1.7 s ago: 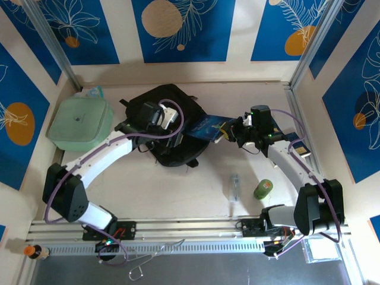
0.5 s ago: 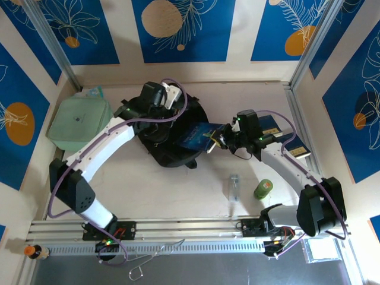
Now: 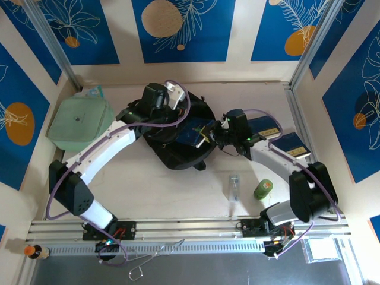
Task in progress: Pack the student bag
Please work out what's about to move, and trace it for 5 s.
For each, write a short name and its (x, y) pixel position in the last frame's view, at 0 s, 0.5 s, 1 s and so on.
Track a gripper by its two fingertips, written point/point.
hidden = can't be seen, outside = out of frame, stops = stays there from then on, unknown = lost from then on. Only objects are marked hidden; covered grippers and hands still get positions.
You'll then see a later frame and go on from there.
black backpack: (173, 127) (175, 126) (170, 124) (170, 124) (166, 134) (164, 136) stops
blue book with illustrated cover: (192, 132) (179, 128) (174, 131) (176, 134) (165, 144) hidden hidden hidden hidden hidden hidden
navy book with yellow label: (259, 129) (259, 129) (259, 129) (259, 129) (259, 129) (259, 129) (255, 129) (242, 135) (228, 143) (225, 144) (225, 144)
robot's left gripper: (184, 110)/(184, 110) (188, 111)/(188, 112) (184, 114)/(185, 114) (179, 120)/(179, 120) (153, 121)/(158, 122) (147, 123)/(167, 128) (150, 126)/(170, 130) (165, 123)/(183, 125) (198, 124)/(211, 126) (212, 135)/(221, 137) (210, 142)/(218, 144)
robot's right gripper: (202, 132)/(202, 133) (192, 125)/(193, 126) (181, 126)/(184, 132) (192, 131)/(198, 141) (227, 123)/(236, 134) (245, 113)/(257, 125) (241, 113)/(254, 125) (212, 128)/(224, 135) (232, 137)/(243, 145) (233, 148)/(240, 153) (234, 150)/(238, 154)

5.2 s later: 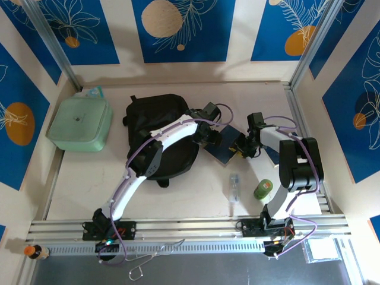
navy book with yellow label: (225, 144) (227, 143) (228, 142) (228, 142) (226, 142) (225, 142) (226, 142) (201, 131) (177, 120) (162, 118) (158, 117)
robot's left gripper: (209, 143)/(217, 145) (210, 143)/(217, 145) (216, 139)/(222, 140) (217, 141)/(223, 141) (211, 140)/(219, 140) (207, 143)/(216, 144) (214, 144)/(215, 144) (206, 131)/(206, 131) (168, 122)/(168, 122) (157, 127)/(157, 127) (157, 126)/(157, 126)
robot's right gripper: (234, 150)/(238, 153) (233, 149)/(237, 153) (235, 147)/(238, 150) (235, 147)/(238, 149) (237, 147)/(239, 148) (237, 147)/(239, 149) (238, 147)/(240, 149) (233, 134)/(243, 144) (209, 125)/(216, 137) (185, 128)/(191, 141) (171, 120)/(176, 133)

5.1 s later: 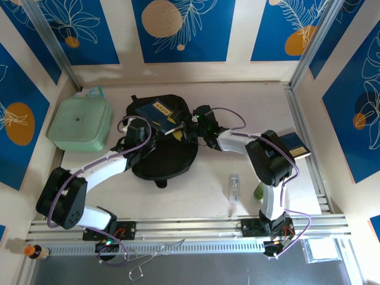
black backpack: (161, 137) (161, 137) (161, 137) (161, 137) (164, 133) (166, 129) stops
navy book with yellow label: (158, 116) (161, 119) (176, 120) (200, 118) (216, 119) (231, 120) (240, 122) (241, 123) (242, 124) (227, 132) (208, 141)
robot's left gripper: (157, 126)/(157, 126) (156, 129)/(156, 128) (148, 136)/(158, 128) (171, 149)/(182, 145) (187, 137)/(198, 132) (182, 135)/(198, 135) (195, 147)/(204, 149) (200, 145)/(205, 146) (201, 145)/(202, 145) (191, 119)/(191, 119) (193, 115)/(193, 115)
robot's right gripper: (169, 119)/(174, 132) (168, 123)/(170, 129) (188, 117)/(189, 118) (211, 119)/(212, 120) (224, 124)/(225, 125) (244, 120)/(245, 121) (249, 127)/(250, 128) (249, 129)/(250, 130) (249, 129)/(250, 131) (237, 135)/(238, 136) (217, 146)/(218, 147)

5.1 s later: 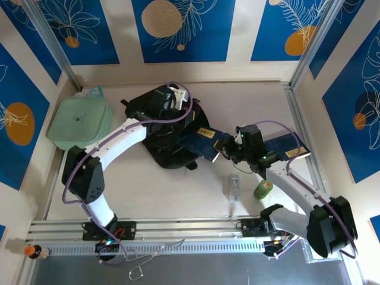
navy book with yellow label: (204, 142) (191, 140) (178, 137) (173, 137) hidden hidden hidden hidden hidden hidden hidden
navy book with yellow label: (286, 149) (286, 149) (286, 149) (286, 149) (286, 149) (286, 149) (284, 148) (267, 143) (247, 147) (239, 150) (239, 149)
robot's left gripper: (193, 115)/(194, 115) (195, 116)/(195, 116) (193, 113)/(193, 113) (184, 107)/(184, 107) (177, 118)/(183, 118) (162, 124)/(178, 124) (160, 125)/(176, 125) (164, 128)/(180, 127) (175, 125)/(190, 123) (206, 130)/(221, 133) (224, 142)/(237, 146)
robot's right gripper: (216, 145)/(217, 146) (201, 138)/(202, 139) (184, 134)/(185, 135) (182, 134)/(188, 141) (219, 122)/(229, 130) (256, 127)/(270, 140) (267, 135)/(279, 147) (254, 131)/(266, 141) (223, 142)/(236, 149) (246, 143)/(257, 152) (250, 153)/(256, 160)

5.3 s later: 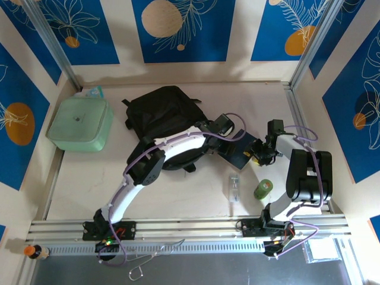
navy book with yellow label: (239, 149) (239, 149) (238, 148) (240, 145) (242, 141) (235, 127) (207, 127) (193, 123) (184, 117) (176, 111) (171, 107)
robot's left gripper: (220, 147)/(230, 151) (219, 150)/(227, 155) (220, 152)/(226, 155) (220, 151)/(226, 155) (216, 144)/(226, 150) (185, 123)/(201, 125) (177, 131)/(186, 124) (183, 126)/(188, 122) (185, 121)/(185, 121) (164, 109)/(164, 108) (160, 108)/(161, 107)
robot's right gripper: (248, 154)/(255, 161) (247, 153)/(252, 158) (246, 150)/(251, 155) (249, 153)/(250, 154) (252, 144)/(252, 144) (248, 129)/(249, 129) (217, 129)/(217, 129) (211, 128)/(211, 128) (210, 122)/(215, 126) (201, 122)/(209, 134) (186, 117)/(191, 131)

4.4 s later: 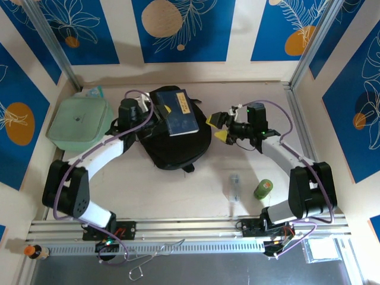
navy book with yellow label: (178, 112) (172, 108) (166, 104) (182, 103) (199, 102) (219, 104) (236, 109) (238, 112) stops
robot's left gripper: (168, 111)/(169, 110) (160, 108)/(160, 107) (161, 106)/(161, 105) (160, 108)/(160, 107) (157, 123)/(168, 112) (174, 132)/(192, 134) (194, 143)/(205, 147) (196, 147)/(204, 150) (195, 150)/(201, 154) (191, 148)/(197, 154) (191, 148)/(194, 151)
robot's right gripper: (207, 122)/(215, 133) (188, 117)/(193, 131) (178, 112)/(180, 125) (180, 113)/(180, 117) (197, 112)/(197, 113) (231, 111)/(231, 112) (246, 117)/(246, 118) (248, 120)/(248, 121) stops

